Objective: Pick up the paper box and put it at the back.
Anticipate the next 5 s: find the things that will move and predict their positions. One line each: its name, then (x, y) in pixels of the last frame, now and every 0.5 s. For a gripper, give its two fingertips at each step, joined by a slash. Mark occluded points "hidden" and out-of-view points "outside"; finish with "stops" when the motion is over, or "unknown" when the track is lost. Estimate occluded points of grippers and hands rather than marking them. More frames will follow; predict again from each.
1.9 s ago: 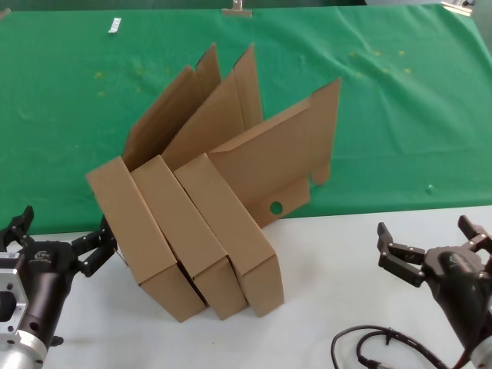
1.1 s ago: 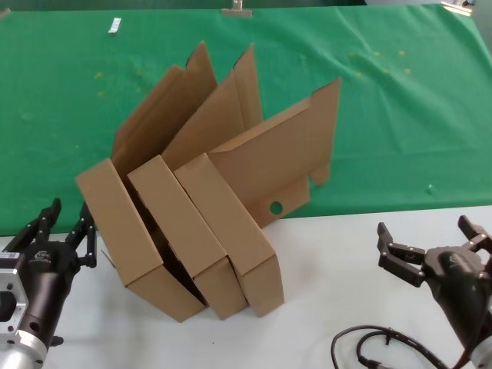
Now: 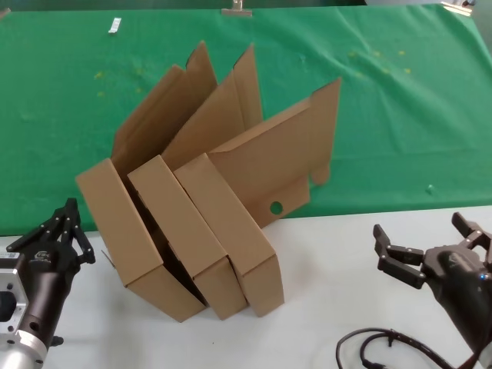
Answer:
brown cardboard box with open lid: (201, 181) (201, 181) (201, 181) (201, 181) (201, 181) (201, 181) (201, 181) (201, 181) (198, 181) (194, 181) (191, 180)
right gripper: (377, 226)/(456, 214) (426, 251)/(486, 223) (425, 261)/(490, 216) (393, 260)/(449, 205) (345, 267)/(384, 203) (316, 280)/(345, 214) (293, 294)/(315, 226) (271, 308)/(284, 239) (264, 304)/(275, 252) (261, 295)/(270, 264) (259, 286)/(266, 277)

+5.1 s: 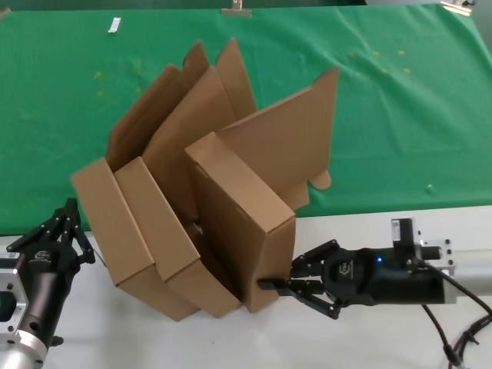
brown cardboard box with open lid: (261, 184) (327, 133) (393, 82) (447, 39) (454, 47) (436, 75) (429, 86) (423, 96) (423, 82) (421, 96) (421, 94)
brown cardboard box with open lid: (190, 180) (194, 181) (198, 181) stops
right gripper: (258, 284)/(265, 280) (300, 224)/(307, 221) (341, 164)/(348, 161) (430, 107)/(434, 102) (476, 115)/(477, 108) (449, 155)/(450, 146) (441, 169)/(442, 158) (433, 183)/(434, 171) (441, 155)/(454, 118) (429, 129)/(465, 72) (394, 139)/(445, 92)

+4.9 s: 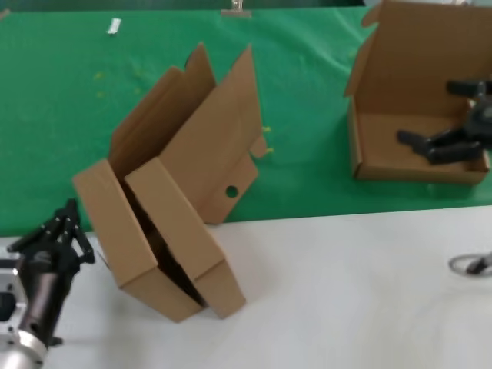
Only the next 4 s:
brown cardboard box with open lid: (148, 185) (148, 185) (148, 185) (150, 185) (159, 184) stops
left gripper: (69, 200)/(75, 200) (63, 200)/(80, 202) (56, 200)/(85, 203) (45, 201)/(95, 207) (28, 208)/(106, 214) (22, 212)/(111, 218) stops
right gripper: (398, 136)/(447, 87) (379, 149)/(436, 111) (360, 162)/(424, 135) (348, 181)/(417, 161) (355, 203)/(426, 188) (364, 218)/(439, 207) (377, 226)/(456, 217) (381, 228)/(461, 220) (381, 228)/(461, 220)

